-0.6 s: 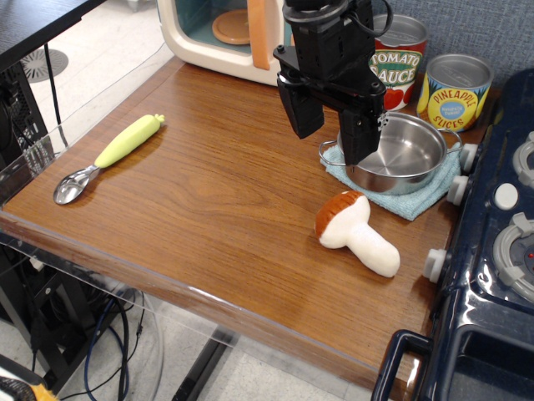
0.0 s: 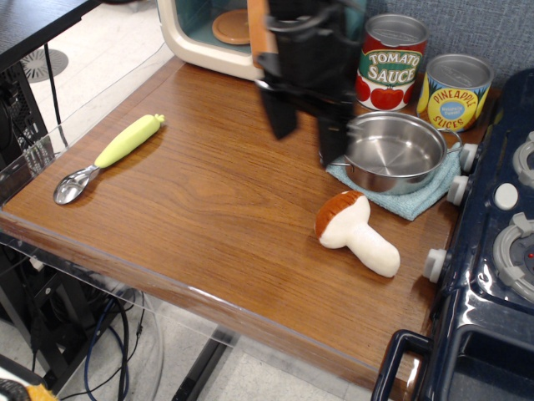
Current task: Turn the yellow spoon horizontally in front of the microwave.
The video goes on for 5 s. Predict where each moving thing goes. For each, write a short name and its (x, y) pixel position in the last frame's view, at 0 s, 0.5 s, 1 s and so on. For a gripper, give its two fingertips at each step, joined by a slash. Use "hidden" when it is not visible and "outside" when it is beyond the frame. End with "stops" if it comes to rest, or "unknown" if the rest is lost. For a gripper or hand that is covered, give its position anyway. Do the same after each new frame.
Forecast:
yellow-handled spoon: (111, 155) (111, 155) (111, 155) (111, 156) (111, 157) (112, 158) (129, 147) (158, 134) (219, 116) (242, 98) (250, 104)
black robot gripper: (283, 136)/(332, 162) (224, 133)/(272, 157) (164, 130)/(212, 152) (117, 129)/(163, 148) (118, 134)/(154, 149) (120, 139)/(146, 149) (128, 130)/(156, 134) (145, 118)/(175, 115) (186, 107)/(211, 92) (205, 97)/(223, 80) (219, 105)/(233, 88)

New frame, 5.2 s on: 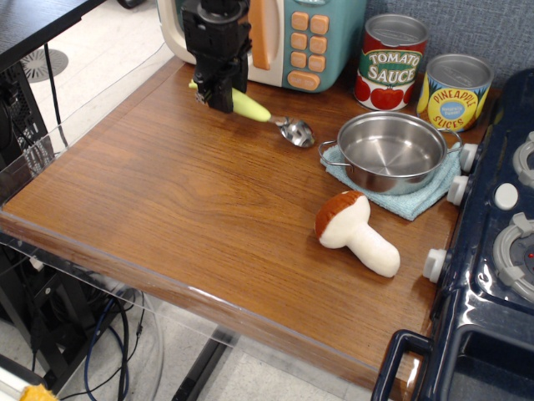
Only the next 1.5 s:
yellow-handled spoon: (253, 110) (255, 117) (256, 123) (256, 123)
black robot gripper: (224, 111)/(238, 94) (227, 119)/(241, 103) (226, 130)/(241, 112) (225, 135)/(247, 111)

